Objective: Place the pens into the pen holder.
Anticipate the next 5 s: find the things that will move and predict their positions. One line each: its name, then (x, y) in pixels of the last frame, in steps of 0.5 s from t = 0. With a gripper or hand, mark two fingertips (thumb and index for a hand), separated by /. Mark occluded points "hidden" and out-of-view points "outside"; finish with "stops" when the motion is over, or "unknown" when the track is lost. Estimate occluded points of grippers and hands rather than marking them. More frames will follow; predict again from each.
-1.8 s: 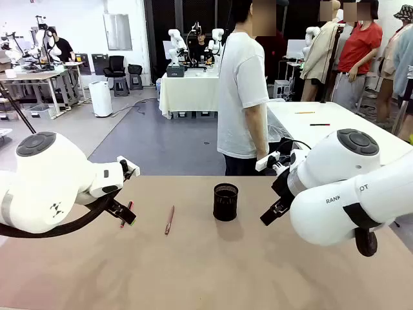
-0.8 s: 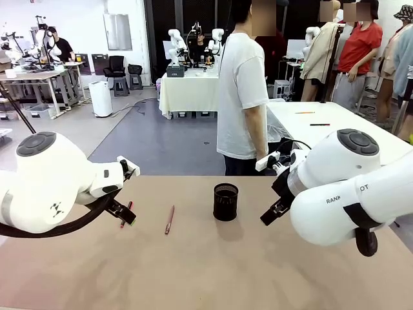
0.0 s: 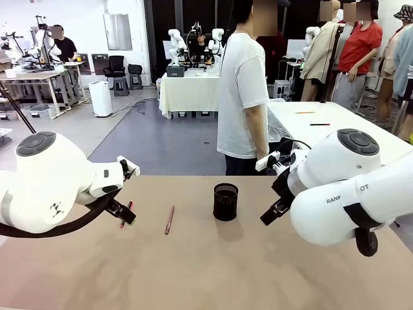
robot's left gripper: (132, 223)/(111, 209) (133, 223)/(113, 209) (139, 217)/(122, 200) (139, 213)/(121, 195) (139, 214)/(122, 197) (147, 204)/(133, 182) (140, 184)/(131, 157) (138, 179)/(128, 151) (139, 181)/(129, 153) (135, 181)/(127, 156) (99, 149)/(94, 129)
robot's right gripper: (283, 207)/(262, 222) (285, 208)/(265, 223) (295, 207)/(275, 227) (293, 209)/(272, 229) (294, 209)/(273, 228) (272, 206)/(252, 222) (283, 166)/(268, 178) (301, 155)/(288, 167) (301, 155)/(288, 167) (312, 149)/(304, 160) (343, 124)/(344, 134)

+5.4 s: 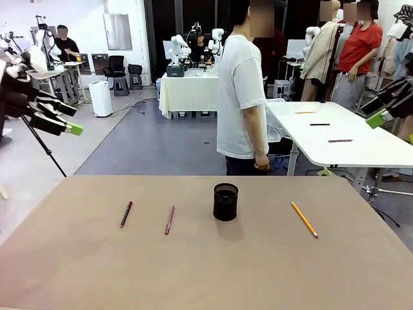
yellow pencil: (305, 112) (305, 112) (305, 112) (305, 112) (305, 112) (305, 112) (305, 112) (303, 111) (297, 103) (292, 97) (290, 99)
hand on the left: (268, 168)/(265, 169) (268, 168)/(265, 169) (267, 167)/(262, 169) (268, 168)/(263, 169) (268, 168)/(264, 169) (268, 168)/(264, 170) (266, 170)/(261, 171) (268, 167)/(263, 169) (282, 133)/(281, 137) (293, 101)/(295, 105) (292, 99)/(294, 101)
hand on the right: outside outside outside outside outside (297, 103)/(303, 105) (299, 109)/(304, 110) (298, 111)/(302, 111) (293, 103)/(297, 102) (288, 96)/(291, 96) (287, 99)/(290, 101)
robot's left gripper: (79, 129)/(72, 111) (78, 132)/(72, 117) (77, 138)/(72, 123) (76, 138)/(72, 124) (76, 138)/(71, 124) (76, 138)/(71, 124) (95, 142)/(84, 133) (141, 157)/(117, 145) (145, 158)/(121, 146) (129, 161)/(102, 156) (147, 178)/(121, 176)

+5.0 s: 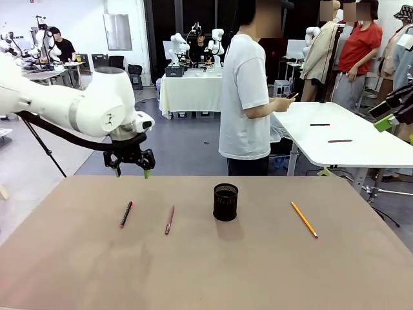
black marker with pink cap: (127, 214) (127, 214) (127, 214) (127, 214) (127, 214) (127, 214) (127, 214) (129, 210) (135, 198) (144, 181) (152, 163)
yellow pencil: (290, 99) (290, 103) (292, 107) (292, 108) (287, 103) (286, 103) hidden hidden hidden (280, 104) (275, 109)
black marker with pink cap: (320, 125) (320, 125) (317, 117) (303, 104) (288, 102) (287, 101) hidden hidden hidden (281, 104) (277, 109)
maroon pen: (340, 141) (340, 141) (340, 141) (340, 141) (340, 141) (340, 141) (339, 138) (326, 129) (298, 112) (281, 104) (280, 110)
hand on the left: (292, 99)/(294, 101) (294, 103)/(296, 107) (298, 106)/(302, 110) (299, 105)/(304, 108) (293, 102)/(298, 106) (310, 116)/(314, 120) (334, 139)/(338, 139) (322, 130)/(327, 131) (298, 113)/(301, 115) (283, 102)/(286, 106) (279, 106)/(283, 110)
hand on the right: (287, 99)/(290, 101) (305, 115)/(309, 115) (314, 117)/(319, 117) (302, 104)/(306, 106) (286, 102)/(290, 104) (281, 104)/(284, 107) (275, 107)/(278, 110) (275, 106)/(278, 108) (278, 103)/(281, 105) (279, 101)/(284, 103) (275, 104)/(279, 107)
robot's left gripper: (147, 178)/(121, 176) (139, 190)/(114, 189) (141, 190)/(116, 189) (140, 201)/(115, 198) (140, 209)/(117, 206) (140, 211)/(119, 208) (135, 210)/(126, 210) (132, 210)/(129, 209) (139, 196)/(137, 196) (151, 177)/(150, 178) (160, 148)/(160, 148)

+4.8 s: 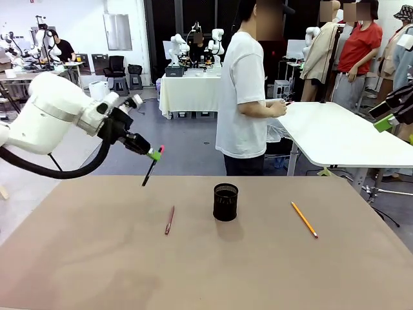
black marker with pink cap: (153, 166) (152, 158) (162, 153) (156, 147) (146, 142) (136, 136) (130, 133) stops
yellow pencil: (279, 105) (270, 114) (254, 122) (254, 130) (258, 136) (262, 143) (261, 144) (250, 139) (251, 140) (257, 140) (257, 140)
black marker with pink cap: (281, 105) (272, 114) (257, 124) (256, 131) (259, 138) (262, 144) (261, 145) (249, 139) (235, 146) (217, 175) (223, 193)
maroon pen: (282, 105) (277, 116) (256, 123) (242, 138) (229, 156) (217, 174) (223, 193) (223, 195) stops
hand on the left: (283, 103)/(286, 107) (274, 110)/(278, 115) (252, 117)/(253, 122) (237, 130)/(239, 137) (225, 145)/(228, 153) (213, 160)/(216, 170) (220, 178)/(224, 190) (233, 143)/(236, 150) (232, 135)/(233, 141) (213, 156)/(212, 163) (226, 165)/(226, 177)
hand on the right: (279, 101)/(284, 103) (268, 108)/(272, 114) (256, 119)/(257, 127) (255, 127)/(255, 134) (258, 134)/(255, 141) (261, 141)/(256, 147) (261, 141)/(256, 148) (248, 137)/(244, 142) (249, 140)/(244, 146) (259, 141)/(255, 150) (258, 141)/(253, 150)
robot's left gripper: (160, 157)/(159, 157) (157, 149)/(157, 149) (165, 145)/(165, 145) (192, 134)/(192, 133) (169, 133)/(170, 133) (137, 126)/(137, 125) (133, 123)/(134, 123) stops

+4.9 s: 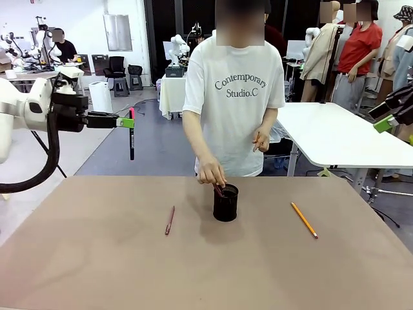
black marker with pink cap: (132, 134) (132, 134) (132, 134) (132, 134) (132, 134) (132, 134) (133, 133) (171, 146) (213, 151) (228, 153) (229, 153)
yellow pencil: (257, 140) (254, 141) (238, 153) (226, 173) (221, 192) stops
hand on the left: (223, 174)/(224, 185) (241, 128)/(236, 141) (235, 142)/(237, 148) (224, 161)/(224, 167) (219, 173)/(212, 179) (236, 139)/(234, 145) (219, 165)/(216, 170) outside outside outside outside
hand on the right: (259, 141)/(254, 150) (254, 141)/(248, 149) (252, 146)/(248, 154) (259, 157)/(261, 163) (274, 169)/(281, 173) (277, 169)/(283, 173) (278, 171)/(283, 175) outside outside outside outside
robot's left gripper: (134, 124)/(134, 123) (134, 124)/(134, 123) (134, 124)/(134, 123) (134, 124)/(134, 123) (134, 124)/(134, 123) (134, 124)/(134, 123) (134, 124)/(134, 123) (174, 138)/(175, 137) (221, 145)/(221, 143) (231, 146)/(231, 144) (232, 147)/(232, 145)

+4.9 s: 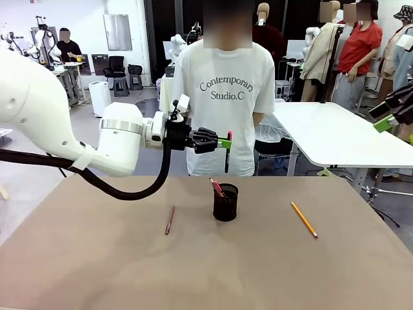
black marker with pink cap: (228, 152) (232, 158) (230, 172) (230, 189) (230, 199) stops
robot's left gripper: (232, 146)/(232, 144) (234, 152)/(234, 150) (233, 165)/(233, 163) (232, 171)/(232, 165) (230, 171)/(230, 159) (227, 167)/(226, 155) (211, 164)/(206, 152) (188, 160)/(183, 145) (153, 151)/(152, 137) (138, 143)/(136, 131) (124, 140)/(120, 131)

